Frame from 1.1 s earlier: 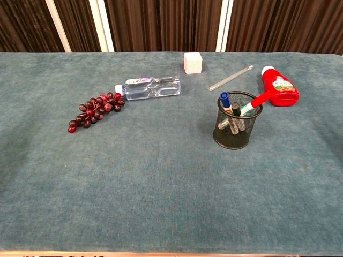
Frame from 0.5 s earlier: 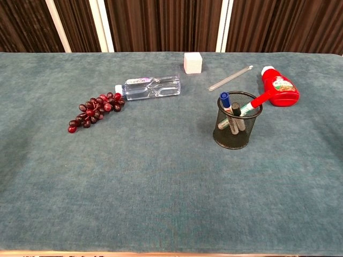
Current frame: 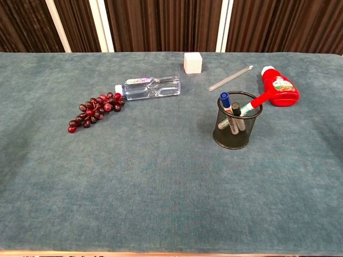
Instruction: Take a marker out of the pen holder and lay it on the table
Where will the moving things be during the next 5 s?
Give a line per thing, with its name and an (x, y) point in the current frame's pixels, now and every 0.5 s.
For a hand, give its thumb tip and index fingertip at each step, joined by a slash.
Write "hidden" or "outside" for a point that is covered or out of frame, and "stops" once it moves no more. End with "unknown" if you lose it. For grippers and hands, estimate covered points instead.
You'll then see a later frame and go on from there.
black robot hand with orange thumb: outside outside outside (315, 98)/(304, 66) (293, 94)/(285, 69) (273, 95)/(268, 77) (265, 100)/(262, 86) (264, 98)/(261, 90) (264, 100)/(261, 93) (263, 102)/(262, 95) (262, 98)/(261, 91)

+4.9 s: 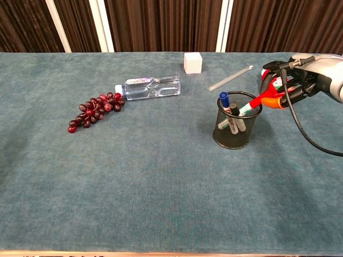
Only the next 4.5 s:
white marker with red cap: (244, 110) (250, 100) (270, 63) (304, 41) (304, 76) (303, 101) (325, 145) (324, 148) stops
black robot hand with orange thumb: (262, 101)/(261, 94) (264, 87)/(263, 80) (288, 41)/(287, 33) (329, 12)/(327, 8) (322, 56)/(320, 51) (319, 82)/(317, 77) (315, 99)/(300, 65) (338, 77)/(327, 34) outside outside

